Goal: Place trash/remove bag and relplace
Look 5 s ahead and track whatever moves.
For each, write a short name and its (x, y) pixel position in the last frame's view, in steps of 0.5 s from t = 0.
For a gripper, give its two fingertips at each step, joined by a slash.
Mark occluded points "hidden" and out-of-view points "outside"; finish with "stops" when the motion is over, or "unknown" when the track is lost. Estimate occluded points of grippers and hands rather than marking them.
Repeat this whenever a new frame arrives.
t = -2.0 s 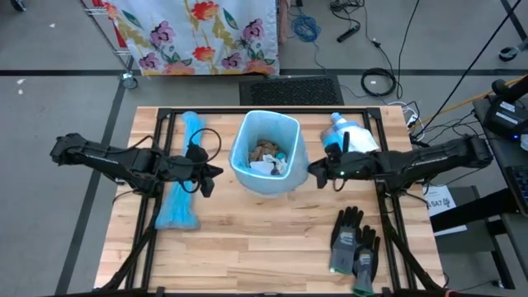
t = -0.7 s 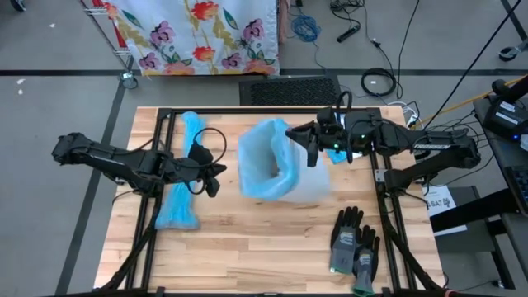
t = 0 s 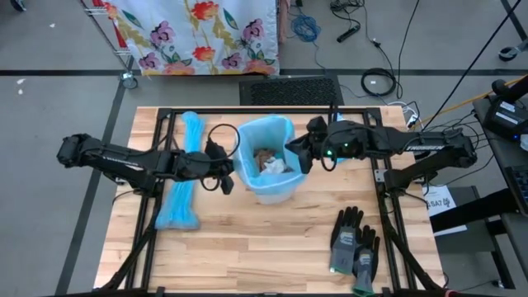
blue trash bag with trash: (270, 156) (271, 156) (273, 157) (274, 160) (274, 163) (275, 164) (275, 165) (272, 167) stops
white plastic bin: (271, 160) (273, 160) (276, 159) (276, 163) (274, 166) (275, 167) (275, 167) (272, 171) (274, 175) (276, 179) (275, 179)
robot's left gripper: (243, 164)/(243, 164) (247, 163)/(247, 163) (247, 166)/(247, 166) (247, 166)/(247, 166) (248, 165)/(248, 165) (247, 165)/(247, 165) (247, 165)/(247, 165) (247, 165)/(247, 165) (247, 164)/(247, 164) (246, 159)/(246, 159) (232, 147)/(232, 147)
robot's right gripper: (285, 145)/(285, 145) (279, 154)/(279, 154) (266, 151)/(266, 151) (267, 158)/(267, 158) (275, 162)/(275, 162) (290, 159)/(290, 159) (297, 173)/(297, 173) (286, 164)/(286, 164) (296, 144)/(296, 144) (285, 123)/(285, 123) (296, 157)/(296, 157)

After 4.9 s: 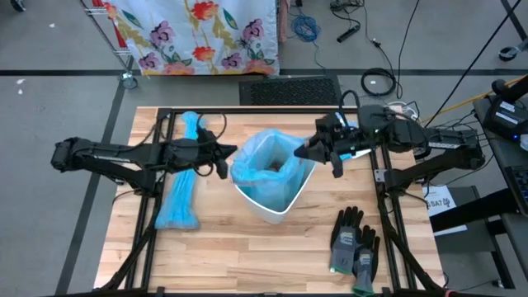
blue trash bag with trash: (270, 168) (271, 168) (270, 169) (258, 171) (252, 172) stops
white plastic bin: (275, 179) (275, 179) (273, 179) (263, 181) (257, 181) stops
robot's left gripper: (237, 148)/(237, 148) (240, 169)/(240, 169) (249, 142)/(249, 142) (240, 134)/(240, 134) (229, 159)/(229, 159) (234, 162)/(234, 162) (235, 151)/(235, 151) (231, 146)/(231, 146) (223, 140)/(223, 140) (227, 153)/(227, 153) (234, 144)/(234, 144)
robot's right gripper: (294, 154)/(294, 154) (297, 164)/(297, 164) (294, 165)/(294, 165) (268, 166)/(268, 166) (268, 156)/(268, 156) (268, 156)/(268, 156) (265, 163)/(265, 163) (263, 165)/(263, 165) (265, 166)/(265, 166) (269, 168)/(269, 168) (268, 168)/(268, 168)

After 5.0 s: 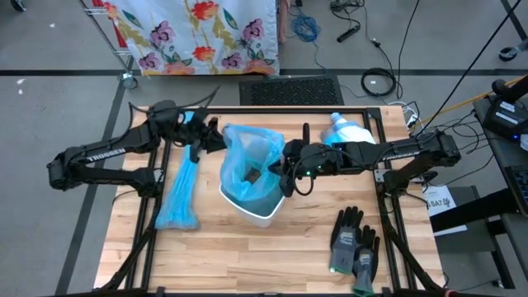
robot's left gripper: (234, 144)/(234, 144) (227, 141)/(227, 141) (228, 139)/(226, 142) (220, 125)/(220, 130) (221, 134)/(221, 138) (223, 137)/(223, 143) (224, 113)/(224, 120) (209, 111)/(211, 118) (203, 130)/(205, 135) (227, 130)/(229, 136) (224, 118)/(224, 125)
robot's right gripper: (268, 168)/(268, 168) (269, 168)/(269, 168) (269, 168)/(269, 168) (269, 168)/(269, 168) (269, 168)/(269, 168) (269, 167)/(269, 167) (266, 163)/(266, 163) (262, 160)/(262, 160) stops

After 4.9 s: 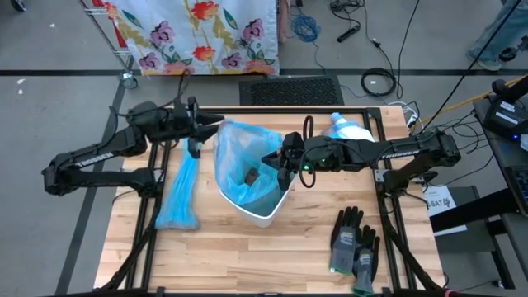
blue trash bag with trash: (248, 166) (247, 165) (244, 165) (248, 168) (252, 171) (253, 171) (257, 175) stops
robot's left gripper: (225, 118)/(225, 125) (220, 114)/(220, 121) (214, 113)/(211, 121) (229, 123)/(227, 130) (243, 133)/(241, 139) (245, 131)/(243, 138) (257, 139)/(256, 146) (259, 142)/(258, 150) (261, 143)/(260, 150) (265, 145)/(264, 152) (266, 145)/(266, 152)
robot's right gripper: (262, 159)/(262, 159) (262, 157)/(262, 157) (261, 156)/(261, 156) (254, 151)/(255, 149) (255, 147)/(255, 140) (255, 144)/(256, 138) (257, 158)/(255, 153) (256, 148)/(254, 144) (255, 140)/(255, 136) (254, 131)/(255, 129) (254, 131)/(254, 131)

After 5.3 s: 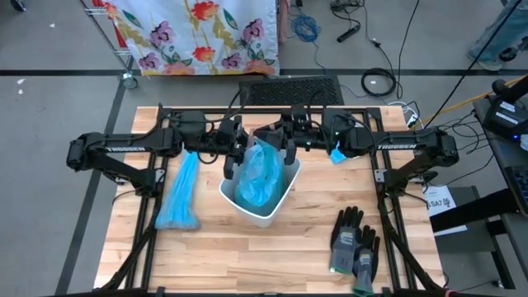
robot's left gripper: (267, 146)/(266, 153) (267, 146)/(266, 153) (267, 146)/(266, 153) (267, 146)/(266, 153) (267, 146)/(266, 153) (261, 138)/(260, 145) (253, 129)/(251, 137) (256, 131)/(254, 138) (256, 134)/(254, 141) (257, 137)/(255, 144) (260, 143)/(257, 150)
robot's right gripper: (254, 132)/(254, 131) (254, 136)/(254, 136) (254, 139)/(254, 139) (254, 141)/(254, 141) (254, 140)/(254, 140) (254, 138)/(254, 138) (257, 131)/(257, 131) (260, 129)/(260, 129) (259, 133)/(259, 133) (266, 126)/(266, 126) (267, 126)/(267, 126)

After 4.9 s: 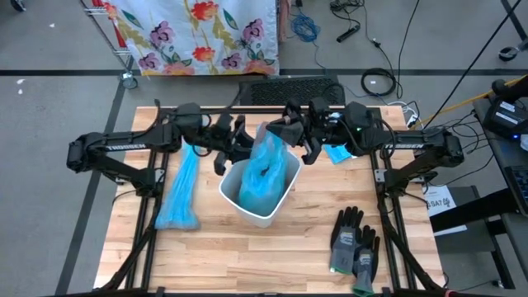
blue trash bag with trash: (263, 173) (262, 173) (262, 173) (262, 174) (263, 176) (264, 177) (266, 177) (270, 176) (272, 173) (280, 162) (318, 139)
robot's left gripper: (264, 148)/(262, 155) (250, 133)/(248, 141) (250, 134)/(250, 134) (251, 136)/(251, 136) (267, 148)/(267, 148) (281, 151)/(281, 151) (288, 154)/(288, 154) (291, 159)/(291, 159) (288, 157)/(288, 157) (265, 131)/(265, 131) (236, 113)/(236, 113)
robot's right gripper: (267, 125)/(267, 125) (266, 128)/(266, 128) (267, 131)/(267, 131) (265, 132)/(265, 132) (264, 133)/(264, 133) (266, 138)/(266, 138) (273, 132)/(273, 132) (295, 120)/(295, 120) (307, 114)/(307, 114) (330, 85)/(330, 85) (442, 9)/(442, 9)

